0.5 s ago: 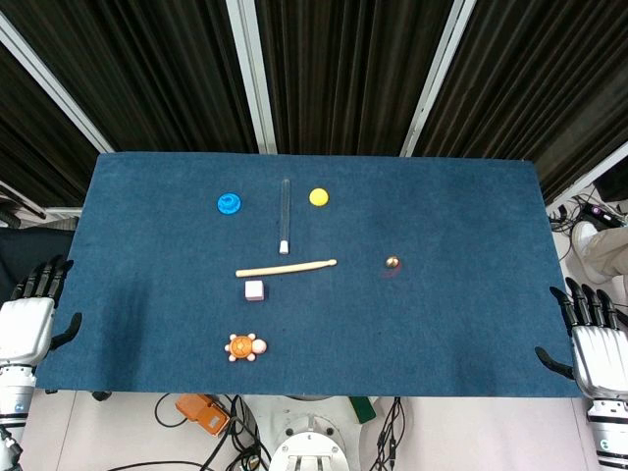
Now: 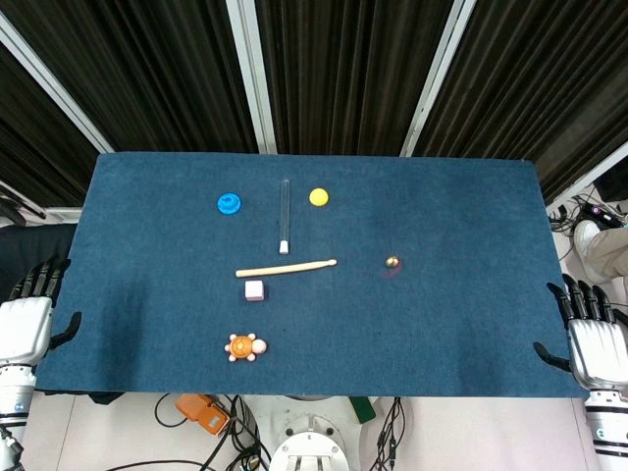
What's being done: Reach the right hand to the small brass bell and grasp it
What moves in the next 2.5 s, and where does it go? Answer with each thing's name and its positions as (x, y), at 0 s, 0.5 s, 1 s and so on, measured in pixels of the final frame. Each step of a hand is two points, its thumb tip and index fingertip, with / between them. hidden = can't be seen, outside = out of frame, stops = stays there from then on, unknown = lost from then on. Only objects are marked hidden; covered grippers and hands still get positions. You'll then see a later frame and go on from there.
small brass bell: (392, 262) (392, 262) (392, 262) (392, 262) (392, 261) (386, 248)
right hand: (536, 344)/(548, 285) (478, 299)/(477, 253) (424, 275)/(418, 241) (401, 273)/(397, 245) (392, 271)/(391, 252) (384, 256)/(384, 241)

